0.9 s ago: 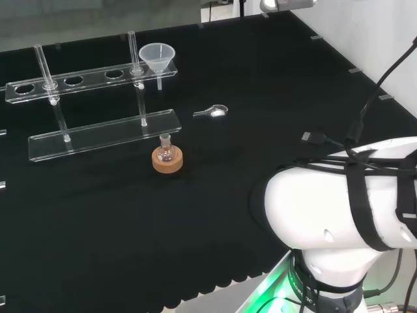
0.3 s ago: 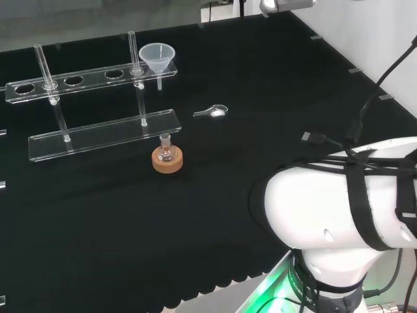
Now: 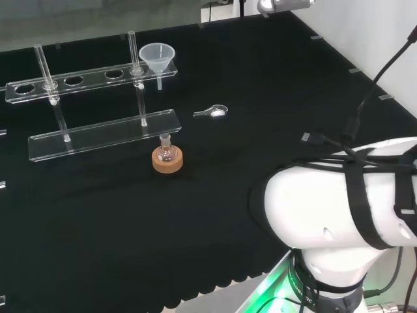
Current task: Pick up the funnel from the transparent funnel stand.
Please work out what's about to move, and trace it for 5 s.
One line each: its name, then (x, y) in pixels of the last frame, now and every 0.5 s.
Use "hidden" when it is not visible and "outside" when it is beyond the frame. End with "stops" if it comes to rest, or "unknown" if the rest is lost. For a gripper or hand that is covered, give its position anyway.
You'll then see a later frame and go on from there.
robot's hand: outside outside outside outside (166, 6) (164, 14) (154, 37) (151, 46) (152, 49) (151, 54) (160, 61)

